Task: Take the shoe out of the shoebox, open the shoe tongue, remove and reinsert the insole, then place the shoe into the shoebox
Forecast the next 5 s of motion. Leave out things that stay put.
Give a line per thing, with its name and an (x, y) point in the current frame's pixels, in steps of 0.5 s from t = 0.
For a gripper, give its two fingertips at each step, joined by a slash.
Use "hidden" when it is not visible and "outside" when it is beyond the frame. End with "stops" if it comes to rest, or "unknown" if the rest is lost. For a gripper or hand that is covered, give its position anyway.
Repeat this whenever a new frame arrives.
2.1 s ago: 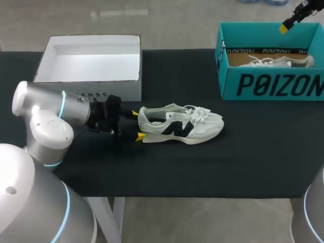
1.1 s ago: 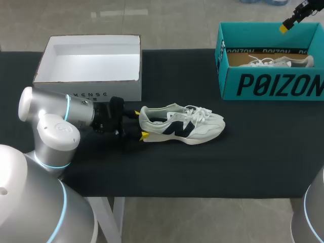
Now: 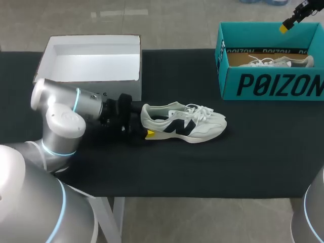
right gripper: (280, 30)/(283, 32) (280, 30)/(283, 32) (280, 30)/(283, 32) (280, 30)/(283, 32) (280, 30)/(283, 32) (262, 34)/(277, 34) (246, 38)/(271, 37) (237, 42)/(264, 41) (228, 41)/(258, 44) (201, 57)/(231, 64) (175, 71)/(204, 78)

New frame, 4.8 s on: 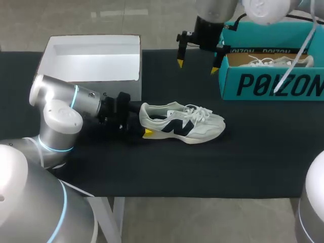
right gripper: (181, 68)/(211, 74) (165, 76)/(194, 84) (165, 76)/(195, 84) (165, 82)/(195, 88) (165, 103)/(195, 104) (165, 113)/(193, 111) (163, 116)/(190, 113) (167, 118)/(195, 115) (175, 116)/(197, 113) (183, 111)/(195, 108) (195, 109)/(201, 108)

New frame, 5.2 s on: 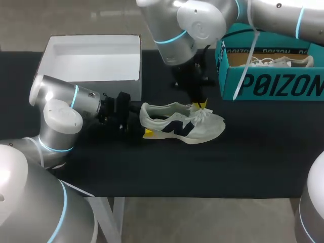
right gripper: (199, 109)/(204, 109) (211, 113)/(214, 113) (206, 117)/(220, 120) (202, 122)/(226, 126) (191, 106)/(217, 110) (176, 89)/(204, 91) (162, 87)/(192, 84) (167, 90)/(193, 83) (169, 89)/(185, 80) (171, 89)/(175, 83) (171, 98)/(173, 93)

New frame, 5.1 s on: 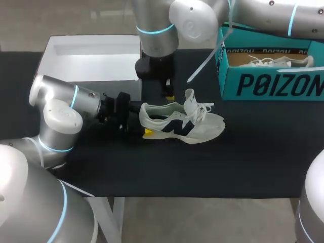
right gripper: (171, 100)/(172, 95) (172, 108)/(173, 102) (172, 115)/(173, 109) (173, 121)/(174, 114) (174, 125)/(175, 117) (175, 129)/(176, 118) (172, 130)/(174, 119) (171, 130)/(173, 120) (171, 130)/(173, 120) (171, 130)/(172, 121) (170, 127)/(171, 121)

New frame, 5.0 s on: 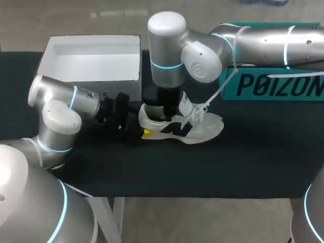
white sneaker with black logo: (181, 123) (181, 124) (181, 124) (182, 123) (182, 122) (181, 119) (180, 117) (179, 116) (179, 115) (180, 117) (182, 121)
black insole with white logo: (181, 126) (181, 126) (181, 125) (183, 122) (183, 117) (182, 110) (179, 105) (177, 100) (175, 96) (171, 92) (165, 81)
right gripper: (170, 127)/(171, 121) (169, 126)/(170, 122) (169, 123)/(170, 120) (172, 118)/(173, 115) (174, 112)/(175, 109) (173, 105)/(174, 103) (171, 99)/(172, 96) (169, 92)/(170, 91) (166, 87)/(168, 86) (162, 82)/(164, 81) (158, 67)/(160, 65)

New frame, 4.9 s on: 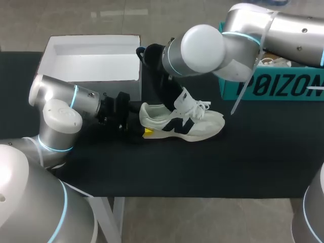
black insole with white logo: (165, 85) (166, 63) (167, 45) (169, 43) (172, 41) (174, 41) (176, 41) (189, 50) (204, 57) (206, 57) (199, 62)
right gripper: (157, 71)/(159, 70) (161, 49)/(163, 48) (164, 32)/(166, 30) (166, 31)/(168, 29) (170, 29)/(172, 28) (178, 28)/(179, 26) (185, 27)/(186, 25) (197, 36)/(197, 33) (210, 42)/(209, 39) (212, 40)/(211, 37) (205, 43)/(205, 41)

